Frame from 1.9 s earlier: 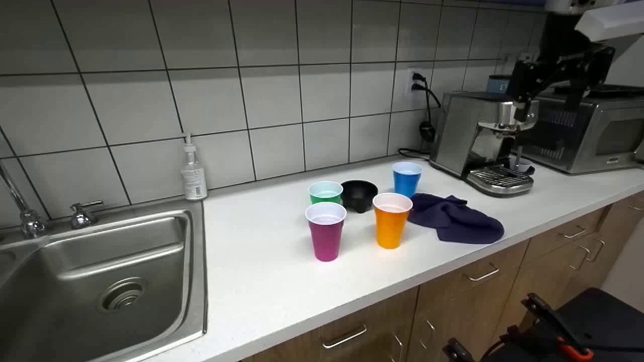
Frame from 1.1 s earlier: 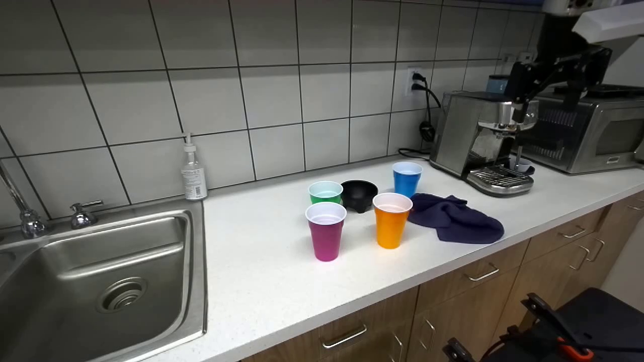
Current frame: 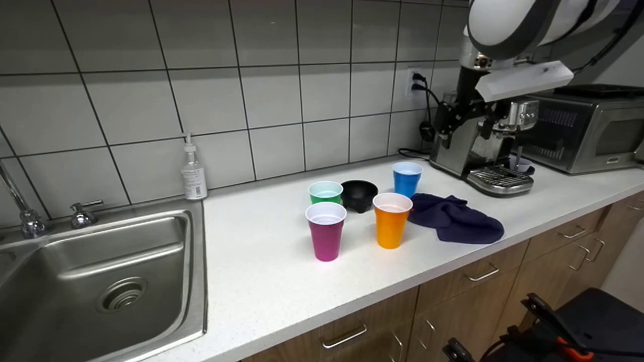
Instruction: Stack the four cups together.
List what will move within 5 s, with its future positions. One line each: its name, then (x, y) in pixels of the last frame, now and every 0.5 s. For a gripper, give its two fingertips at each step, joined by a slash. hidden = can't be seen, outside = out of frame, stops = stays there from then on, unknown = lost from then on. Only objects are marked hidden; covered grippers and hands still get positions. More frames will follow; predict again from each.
gripper: (483, 137)/(448, 147) (456, 139)/(425, 148) (433, 143)/(403, 150) (422, 152)/(394, 158) (413, 161)/(386, 168) (408, 166)/(382, 172) (406, 170)/(380, 176) (403, 175)/(385, 180) (396, 177)/(394, 177) (396, 174)/(395, 174) (397, 161)/(396, 161)

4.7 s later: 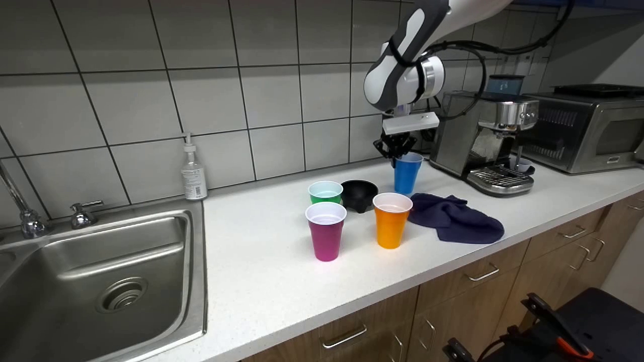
blue plastic cup: (406, 172) (415, 167) (424, 161) (427, 157) (421, 157) (414, 162) (410, 169) (408, 175) (407, 177) (404, 181) (401, 183)
gripper: (395, 167)/(394, 167) (401, 157)/(400, 158) (411, 152)/(410, 152) (415, 148)/(414, 149) (407, 147)/(406, 147) (397, 152)/(396, 153) (393, 162)/(392, 162) (393, 165)/(392, 166) (392, 169)/(391, 169) (390, 172)/(389, 172) (387, 174)/(386, 174)

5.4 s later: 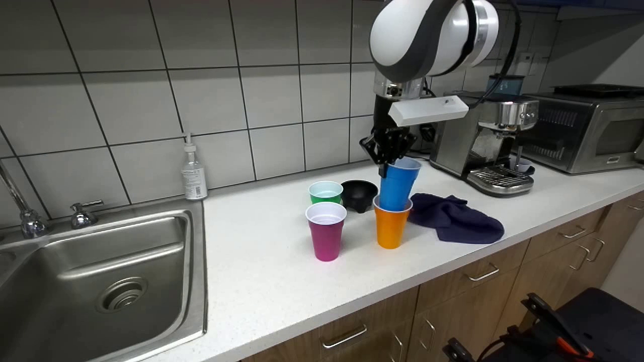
blue plastic cup: (399, 185) (395, 199) (392, 213) stops
gripper: (384, 176)/(383, 176) (390, 177)/(378, 180) (399, 168)/(370, 176) (393, 161)/(364, 170) (390, 160)/(360, 169) (390, 160)/(360, 169) (379, 161)/(349, 174) (356, 167)/(326, 182) (335, 183)/(306, 199) (327, 197)/(298, 214) (327, 208)/(298, 225)

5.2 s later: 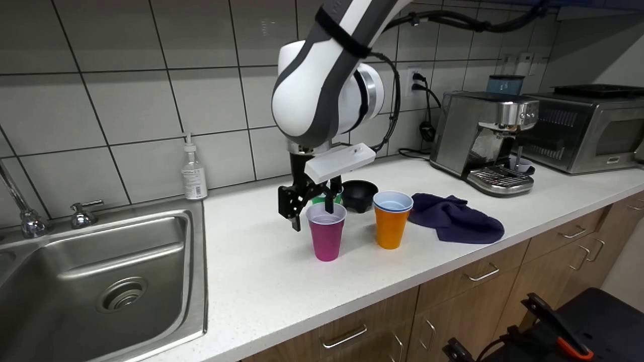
purple plastic cup: (326, 230) (326, 230) (324, 228) (320, 225) (321, 217) (328, 197) (346, 177) (369, 170) (389, 166) (393, 169) (397, 171)
gripper: (327, 212)/(299, 229) (325, 222)/(302, 236) (317, 230)/(311, 234) (310, 227)/(309, 228) (307, 217)/(306, 218) (315, 196)/(314, 197) (332, 176)/(331, 176) (355, 168)/(354, 169) (377, 165)/(376, 165) (388, 163)/(387, 164) (389, 168)/(388, 169)

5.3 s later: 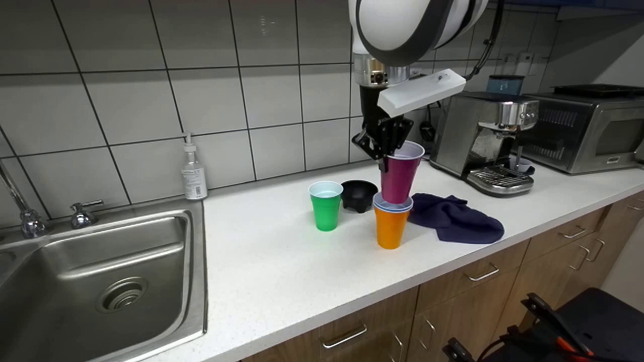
purple plastic cup: (399, 172) (397, 175) (397, 178) (397, 182) (396, 195) (393, 212) stops
gripper: (385, 170)/(384, 170) (383, 171)/(382, 172) (384, 174)/(383, 175) (384, 179)/(383, 179) (388, 181)/(380, 185) (391, 170)/(366, 182) (371, 168)/(342, 183) (345, 177)/(317, 192) (327, 186)/(301, 199) (320, 192)/(294, 203) (318, 197)/(297, 206)

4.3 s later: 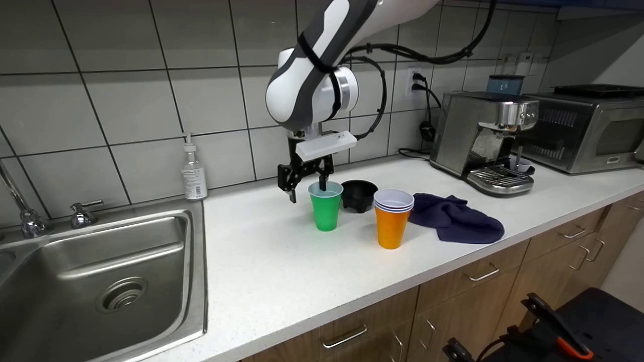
green plastic cup: (326, 205) (326, 205) (324, 204) (327, 197) (329, 190) (334, 181) (348, 169) (369, 167) (386, 170) (398, 173) (402, 174)
gripper: (321, 190)/(295, 202) (320, 195)/(294, 205) (313, 201)/(303, 206) (310, 201)/(309, 201) (311, 191)/(310, 192) (320, 178)/(319, 178) (335, 164)/(334, 165) (355, 158)/(354, 159) (373, 165)/(371, 166) (383, 167)/(382, 168) (388, 167)/(387, 168)

